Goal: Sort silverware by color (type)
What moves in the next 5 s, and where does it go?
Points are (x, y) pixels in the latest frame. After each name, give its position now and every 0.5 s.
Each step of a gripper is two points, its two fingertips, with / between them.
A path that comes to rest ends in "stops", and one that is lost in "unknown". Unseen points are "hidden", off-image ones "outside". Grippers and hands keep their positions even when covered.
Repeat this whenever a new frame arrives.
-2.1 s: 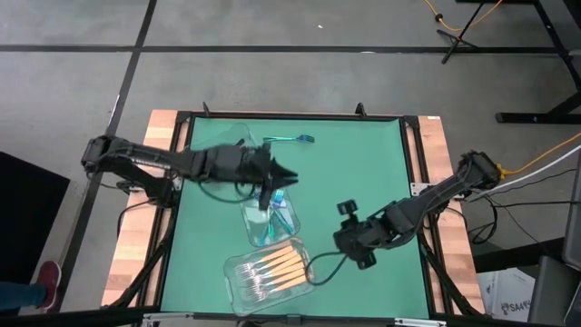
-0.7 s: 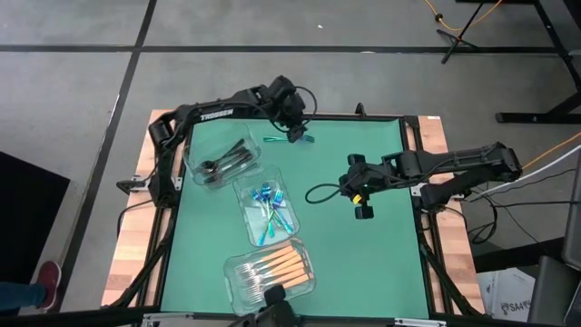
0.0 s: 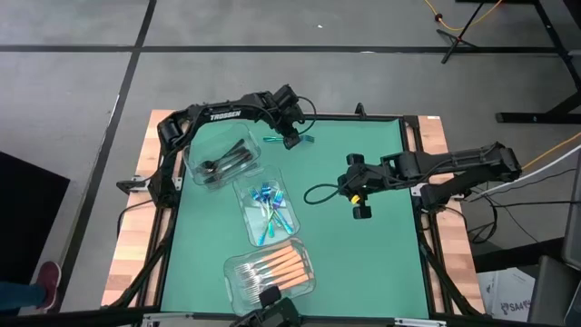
robot's left gripper: (296, 132)/(299, 139) (293, 128)/(297, 135) (279, 117)/(282, 124) (274, 118)/(277, 126) (275, 121)/(279, 128) stops
robot's right gripper: (340, 193)/(340, 189) (325, 159)/(326, 155) (309, 134)/(310, 131) (310, 136)/(310, 133) (311, 135)/(311, 132) (308, 136)/(309, 127) (307, 141)/(308, 131) (307, 143)/(308, 135) (308, 142)/(309, 138) (312, 151)/(312, 148) (311, 151)/(311, 147)

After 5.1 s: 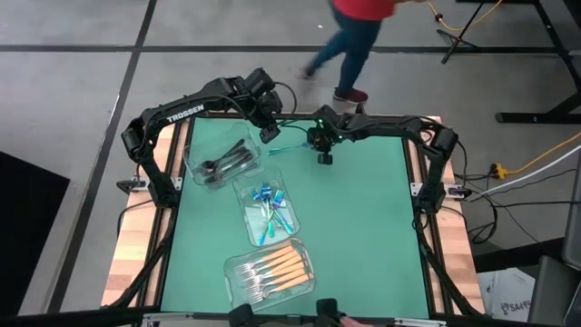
iridescent teal fork: (292, 147) (291, 133) (287, 139) (282, 145) (277, 151) (275, 150) (275, 148) (275, 152) (271, 177) (267, 201) (265, 216)
robot's left gripper: (277, 125)/(280, 133) (274, 126)/(276, 134) (281, 131)/(282, 140) (284, 145)/(285, 154) (281, 148)/(282, 157) (279, 148)/(280, 154) (279, 150)/(280, 151) (279, 154)/(279, 154) (274, 182)/(274, 183) (273, 201)/(274, 202) (271, 203)/(273, 203)
robot's right gripper: (312, 148)/(312, 145) (315, 134)/(315, 131) (310, 140)/(310, 136) (299, 150)/(298, 145) (297, 150)/(297, 146) (296, 149)/(296, 145) (296, 150)/(296, 144) (304, 139)/(304, 129) (322, 141)/(322, 131) (325, 146)/(325, 136) (324, 150)/(324, 139)

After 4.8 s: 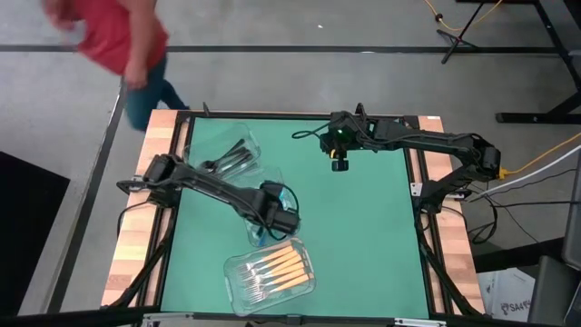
robot's left gripper: (272, 204)/(273, 205) (271, 201)/(272, 202) (266, 207)/(268, 207) (264, 206)/(270, 208) (270, 200)/(273, 202) (271, 178)/(272, 179) (259, 156)/(259, 156) (231, 151)/(231, 151) (223, 163)/(223, 163) (221, 169)/(221, 169) (224, 174)/(224, 174)

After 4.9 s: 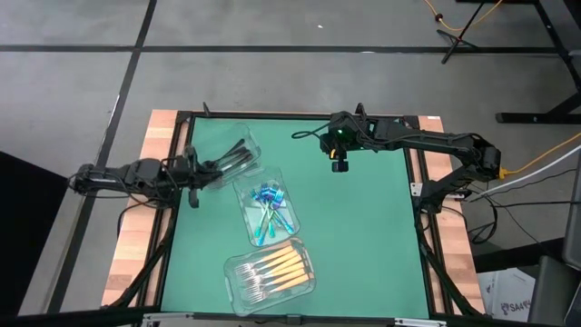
robot's left gripper: (223, 174)/(223, 174) (228, 179)/(228, 179) stops
robot's right gripper: (323, 150)/(323, 140) (317, 151)/(317, 141) (306, 154)/(306, 144) (295, 172)/(295, 170) (326, 172)/(325, 170) (352, 177)/(351, 175) (352, 187)/(351, 185) (360, 186)/(360, 184) stops

